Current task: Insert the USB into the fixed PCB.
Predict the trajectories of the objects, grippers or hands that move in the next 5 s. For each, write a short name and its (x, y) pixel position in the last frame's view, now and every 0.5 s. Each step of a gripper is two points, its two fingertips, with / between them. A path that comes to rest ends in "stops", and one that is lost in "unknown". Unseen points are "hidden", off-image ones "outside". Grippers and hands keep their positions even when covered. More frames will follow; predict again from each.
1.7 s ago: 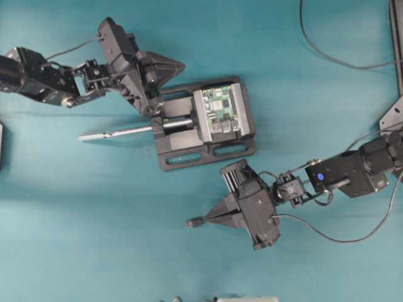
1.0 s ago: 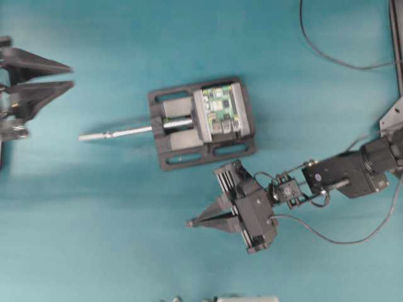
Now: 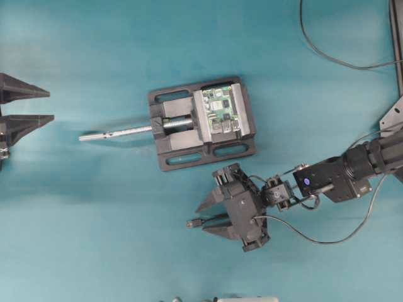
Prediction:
black USB cable plug: (195, 223) (197, 217) (200, 212) (203, 206) (223, 175) (240, 155) (244, 149) (241, 144) (240, 141) stops
robot's right gripper: (201, 240)/(192, 216) (198, 233)/(194, 222) (199, 232)/(195, 223) (204, 214)/(202, 203) (227, 176)/(233, 168) (241, 162)/(251, 158) (243, 159)/(254, 156) (239, 151)/(249, 149) (238, 153)/(248, 150) (238, 151)/(248, 149) (238, 148)/(249, 145)

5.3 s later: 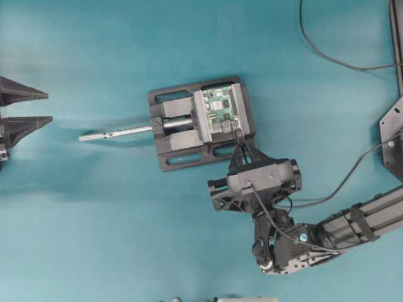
robot's right gripper: (238, 145)/(249, 143) (238, 144)/(248, 142) (235, 145)/(246, 143) (236, 142)/(246, 140) (236, 140)/(246, 138) (236, 139)/(247, 137) (236, 138)/(247, 136) (236, 135)/(246, 133) (234, 134)/(245, 132) (233, 131)/(244, 129) (234, 127)/(244, 126)

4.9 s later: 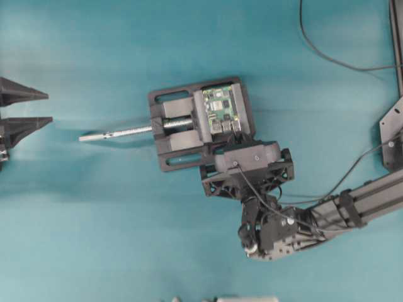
robot's right gripper: (234, 127)/(244, 126) (234, 127)/(244, 126) (234, 126)/(245, 125) (234, 127)/(244, 125) (234, 127)/(244, 125) (226, 125)/(253, 123) (221, 133)/(248, 130) (226, 147)/(253, 142) (250, 140)/(276, 131) (266, 130)/(286, 112) (298, 130)/(308, 105)

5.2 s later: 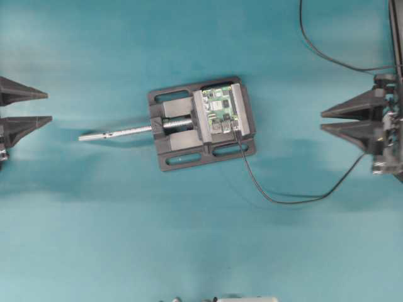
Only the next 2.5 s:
robot's right gripper: (320, 132)/(323, 114) (334, 153)/(332, 137) (340, 180)/(335, 164) (340, 168)/(336, 151) (337, 172)/(333, 157) (341, 178)/(338, 164)

